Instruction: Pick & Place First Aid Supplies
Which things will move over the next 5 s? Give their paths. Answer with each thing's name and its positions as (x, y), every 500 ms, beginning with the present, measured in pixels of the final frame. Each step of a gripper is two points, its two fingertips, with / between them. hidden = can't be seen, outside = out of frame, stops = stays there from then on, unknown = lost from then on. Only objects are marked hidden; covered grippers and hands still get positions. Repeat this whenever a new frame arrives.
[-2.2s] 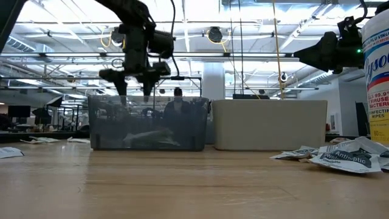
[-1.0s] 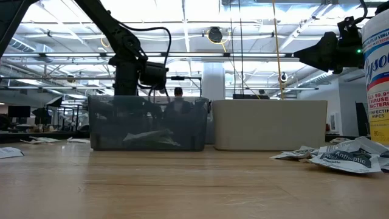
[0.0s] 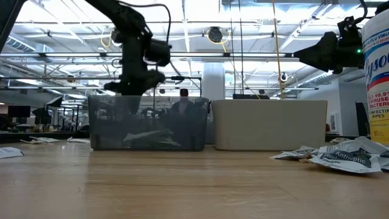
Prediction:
white bandage packet: (124, 105) (125, 83) (119, 76) (129, 72) (148, 66) (149, 104) (148, 126) (145, 136) stops
robot's left gripper: (134, 114)/(134, 114) (135, 93)/(135, 93) (129, 88)/(129, 88) (136, 86)/(136, 86) (165, 76)/(165, 76) (158, 116)/(158, 116) (162, 132)/(162, 132) (161, 130)/(158, 127) (159, 99)/(169, 91) (139, 93)/(159, 89) (132, 98)/(152, 96)

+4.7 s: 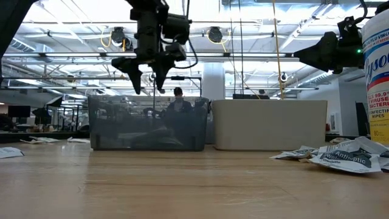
white bandage packet: hidden hidden hidden hidden hidden hidden hidden (117, 99) (115, 90) (142, 75) (157, 70)
robot's left gripper: (137, 95)/(158, 91) (129, 100)/(148, 98) (118, 102)/(135, 101) (113, 125)/(131, 124) (110, 140)/(128, 141) (116, 141)/(121, 141) (121, 131)/(122, 131) (113, 105)/(113, 105) (99, 96)/(99, 96) (130, 82)/(130, 82) (142, 81)/(142, 81)

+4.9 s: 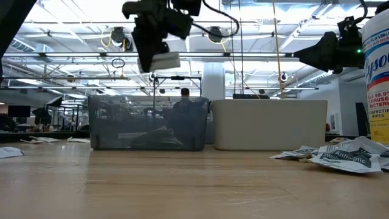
white bandage packet: (159, 62) (152, 97) (150, 117) (144, 131) (142, 136) stops
robot's left gripper: (144, 73)/(144, 73) (134, 115)/(134, 115) (134, 124)/(133, 124) (135, 125)/(129, 122) (135, 107)/(134, 100) (116, 95)/(133, 92) (112, 101)/(133, 100) (122, 107)/(141, 107) (119, 119)/(137, 120) (123, 139)/(142, 138) (123, 140)/(132, 140)

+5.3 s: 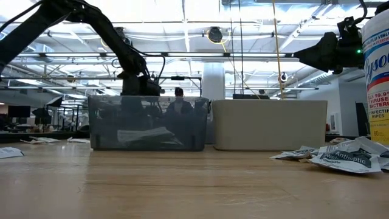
white bandage packet: hidden hidden (125, 92) (142, 80) (154, 79) (153, 106) (154, 127) (157, 139) stops
robot's left gripper: (129, 139)/(129, 139) (119, 109)/(120, 109) (117, 93)/(116, 93) (131, 84)/(131, 84) (141, 71)/(141, 71) (139, 124)/(139, 124) (145, 123)/(140, 122) (154, 112)/(151, 109) (136, 104)/(153, 102) (136, 101)/(156, 98) (104, 108)/(125, 108)

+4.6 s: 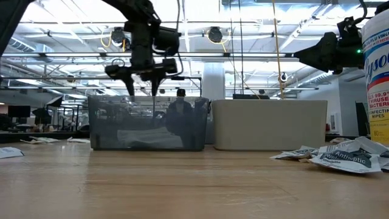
white bandage packet: hidden hidden hidden hidden hidden hidden hidden (127, 83) (141, 72) (157, 68) (155, 96)
robot's left gripper: (133, 102)/(152, 100) (97, 110)/(118, 110) (91, 123)/(112, 125) (95, 139)/(116, 141) (106, 144)/(118, 144) (112, 142)/(112, 142) (109, 114)/(109, 114) (113, 91)/(113, 91) (132, 81)/(132, 81) (152, 65)/(152, 65) (148, 110)/(148, 110)

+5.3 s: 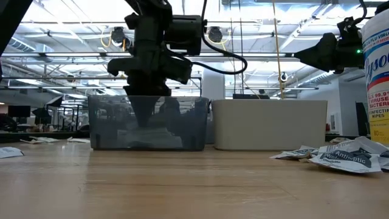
white bandage packet: (149, 122) (151, 130) stops
robot's left gripper: (144, 129)/(144, 129) (154, 128)/(148, 127) (157, 108)/(153, 104) (147, 91)/(154, 84) (105, 103)/(108, 98) (82, 110)/(91, 107) (75, 120)/(89, 119) (76, 141)/(91, 140) (77, 142)/(86, 142) (85, 142)/(85, 142) (86, 136)/(86, 136)

